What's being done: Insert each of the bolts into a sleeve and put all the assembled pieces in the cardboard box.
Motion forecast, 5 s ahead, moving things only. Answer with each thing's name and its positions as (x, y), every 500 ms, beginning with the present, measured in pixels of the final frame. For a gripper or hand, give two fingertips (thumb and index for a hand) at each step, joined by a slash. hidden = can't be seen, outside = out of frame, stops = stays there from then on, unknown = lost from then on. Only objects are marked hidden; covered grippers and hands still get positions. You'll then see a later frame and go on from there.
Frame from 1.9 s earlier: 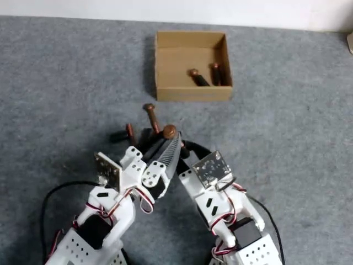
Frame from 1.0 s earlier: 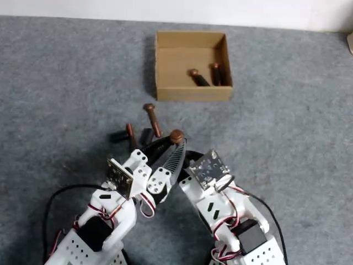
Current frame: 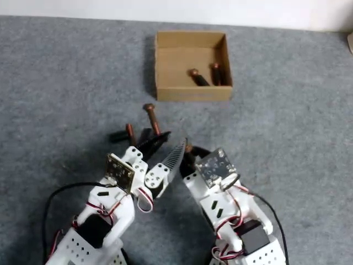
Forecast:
copper bolt: (190, 154) (187, 154) (193, 124) (201, 87) (208, 60) (210, 75) (214, 79) stops
black sleeve: (190, 157) (188, 157) hidden hidden hidden hidden hidden (215, 82) stops
copper bolt with black sleeve: (216, 75) (216, 75) hidden hidden hidden hidden hidden (223, 78) stops
left gripper: (170, 132)/(186, 139) (144, 113)/(152, 115) (134, 109)/(140, 109) (129, 108)/(134, 108) (124, 107)/(129, 106) (124, 107)/(129, 106) (124, 107)/(129, 106) (119, 107)/(124, 105) (104, 107)/(109, 105) (91, 109)/(96, 107) (74, 110)/(80, 108)
right gripper: (183, 152)/(192, 146) (180, 153)/(190, 146) (187, 123)/(197, 118) (196, 86)/(205, 82) (204, 60)/(213, 58) (206, 76)/(216, 74) (207, 67)/(230, 63) (226, 47)/(259, 44) (238, 50)/(287, 36) (185, 160)/(212, 142) (159, 148)/(184, 133)

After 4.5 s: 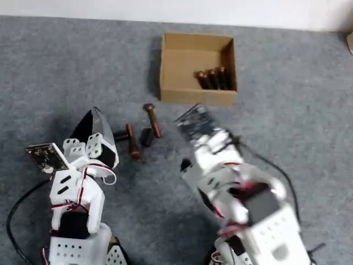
copper bolt: (153, 120) hidden hidden hidden hidden (154, 121) (159, 111) (165, 99) (189, 91) (227, 131) (157, 174)
left gripper: (91, 109)/(96, 107) (74, 110)/(80, 108) (58, 111)/(63, 109) (48, 112)/(54, 109) (48, 112)/(54, 109) (48, 112)/(54, 109) (60, 111)/(67, 110) (75, 109)/(84, 111) (100, 113)/(108, 121) (128, 138)/(142, 145) (84, 119)/(95, 123)
right gripper: (185, 160)/(212, 142) (159, 148)/(184, 133) (134, 137)/(155, 123) (123, 128)/(141, 117) (134, 123)/(150, 115) (146, 119)/(159, 114) (153, 109)/(165, 104) (160, 97)/(170, 93) (183, 88)/(194, 84) (217, 130)/(229, 124) (151, 171)/(160, 166)

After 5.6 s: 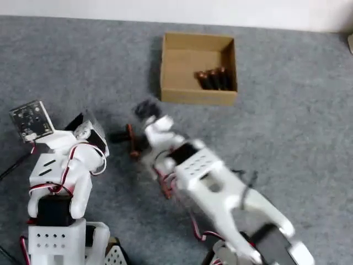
copper bolt: (161, 182) (161, 181) (161, 181) (161, 181) (161, 181) (161, 181) (161, 181) (162, 181) (165, 184) (169, 191) (169, 191)
black sleeve: (143, 142) (143, 142) hidden (143, 142) hidden hidden hidden hidden hidden hidden (200, 134)
left gripper: (82, 113)/(89, 110) (135, 152)/(150, 155) (153, 176)/(168, 176) (119, 149)/(135, 147) (83, 145)/(98, 141) (61, 142)/(76, 137) (61, 142)/(75, 137) (60, 142)/(74, 137) (57, 142)/(72, 137) (62, 142)/(76, 137) (102, 149)/(117, 145)
right gripper: (150, 172)/(163, 165) (205, 131)/(230, 126) (226, 139)/(251, 135) (186, 160)/(207, 145) (163, 163)/(174, 134) (146, 161)/(150, 128) (141, 154)/(143, 131) (142, 151)/(142, 134) (146, 149)/(144, 136) (157, 146)/(157, 134) (196, 136)/(204, 128)

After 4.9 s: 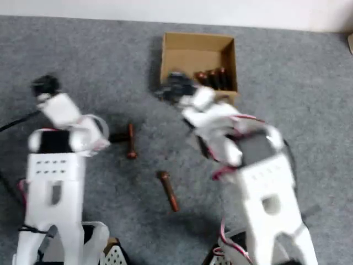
copper bolt: (169, 191) (169, 191) hidden (169, 191) (169, 191) hidden hidden (147, 156) (149, 142) (152, 129) (158, 124)
black sleeve: (192, 125) (234, 170) (235, 179) (236, 182) (235, 185) (234, 185) (234, 187) (239, 171) (220, 156) (197, 152) (186, 154)
left gripper: (89, 141)/(104, 137) (155, 178)/(170, 177) (164, 192)/(180, 193) (160, 192)/(178, 189) (160, 191)/(176, 189) (156, 194)/(166, 193) (151, 178)/(160, 179) (145, 158)/(154, 159) (146, 138)/(156, 139) (147, 123)/(158, 123) (152, 118)/(163, 117)
right gripper: (188, 127)/(195, 119) (228, 173)/(238, 165) (230, 182)/(239, 174) (230, 186)/(239, 177) (229, 188)/(238, 180) (229, 189)/(238, 180) (229, 190)/(239, 182) (231, 173)/(245, 166) (212, 157)/(226, 149) (189, 153)/(201, 146) (178, 155)/(190, 148)

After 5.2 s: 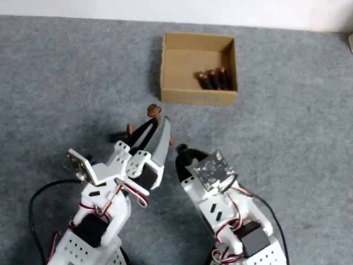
copper bolt: (162, 124) (168, 128) (170, 132) (172, 137) (175, 150) (182, 152) (190, 153) (210, 138) (216, 101) (221, 60) hidden
black sleeve: (184, 155) (180, 158) (180, 158) (179, 159) (178, 157) (183, 153) (190, 155) (210, 140) (216, 102) (221, 61) hidden
left gripper: (155, 118)/(167, 117) (161, 122)/(173, 121) (164, 127)/(175, 126) (167, 132)/(177, 132) (167, 138)/(195, 144) (166, 137)/(195, 142) (145, 122)/(166, 122) (135, 119)/(142, 118) (133, 120)/(138, 118) stops
right gripper: (177, 156)/(189, 149) (173, 160)/(184, 151) (172, 160)/(183, 151) (172, 160)/(183, 151) (171, 159)/(182, 151) (176, 155)/(187, 148) (181, 153)/(193, 146) (201, 137)/(214, 132) (208, 100)/(220, 95) (216, 66)/(226, 64) (215, 77)/(228, 74)
hand on the right: outside outside outside outside outside outside outside outside outside (280, 253)/(282, 238) (292, 242)/(289, 228)

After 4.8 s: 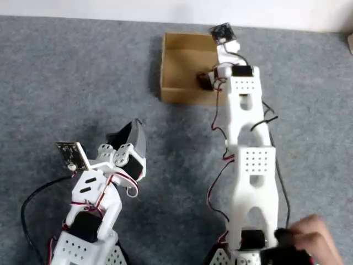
left gripper: (133, 120)/(138, 118) (132, 118)/(137, 117) (132, 117)/(137, 116) (132, 117)/(137, 116) (132, 117)/(137, 115) (127, 117)/(132, 115) (105, 116)/(111, 114) (84, 116)/(90, 113) (64, 115)/(69, 112) (59, 116)/(64, 113) (58, 116)/(64, 113)
right gripper: (216, 78)/(226, 76) (215, 75)/(231, 71) (231, 95)/(258, 91) (257, 132)/(299, 129) (272, 160)/(323, 156) (240, 156)/(278, 147) (209, 161)/(240, 147) (170, 159)/(196, 144) (130, 157)/(152, 141) (118, 148)/(137, 134) (120, 144)/(141, 137)

